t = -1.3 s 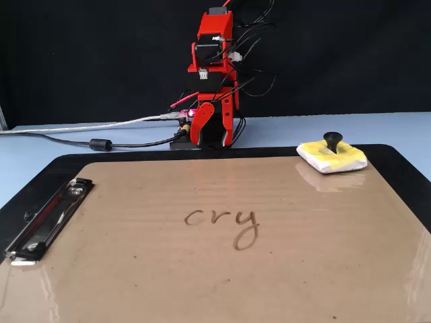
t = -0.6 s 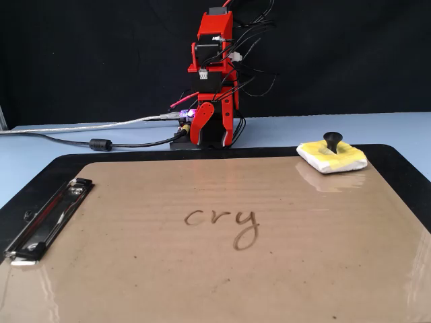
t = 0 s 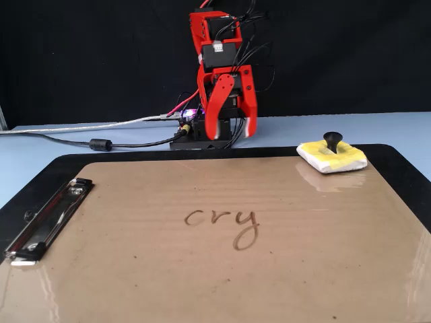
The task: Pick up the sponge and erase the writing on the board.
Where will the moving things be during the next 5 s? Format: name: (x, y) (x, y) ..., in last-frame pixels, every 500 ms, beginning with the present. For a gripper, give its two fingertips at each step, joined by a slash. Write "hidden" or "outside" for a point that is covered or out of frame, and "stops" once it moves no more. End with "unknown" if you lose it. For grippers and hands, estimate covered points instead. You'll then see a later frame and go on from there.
yellow and white sponge with black knob: (332, 155) (332, 155) (332, 155) (332, 156) (331, 156) (270, 165) (228, 189) (204, 198) (189, 207) (178, 210) (194, 220)
red robot gripper: (215, 139)/(248, 137) (299, 130)/(324, 119) (333, 146)/(350, 131) (337, 157)/(350, 145) (338, 157)/(346, 149) (268, 163)/(283, 160) (221, 189)/(236, 189) (193, 201)/(206, 201) (175, 209)/(188, 209) (162, 208)/(174, 209) (180, 220)/(193, 221)

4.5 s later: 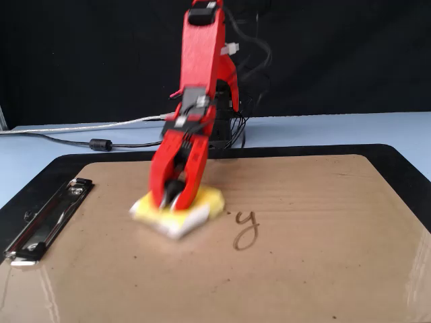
yellow and white sponge with black knob: (177, 210) (195, 221) (212, 231) (232, 233) (254, 207) (250, 211) (259, 206) (307, 176) (336, 157) stops
red robot gripper: (162, 208)/(173, 209) (182, 221)/(194, 222) (202, 234)/(215, 234) (225, 238)/(238, 237) (251, 212)/(264, 209) (246, 216)/(259, 214) (256, 210)/(268, 208) (316, 179)/(324, 173) (353, 161)/(363, 150) (247, 131)/(273, 126) (206, 140)/(232, 140)

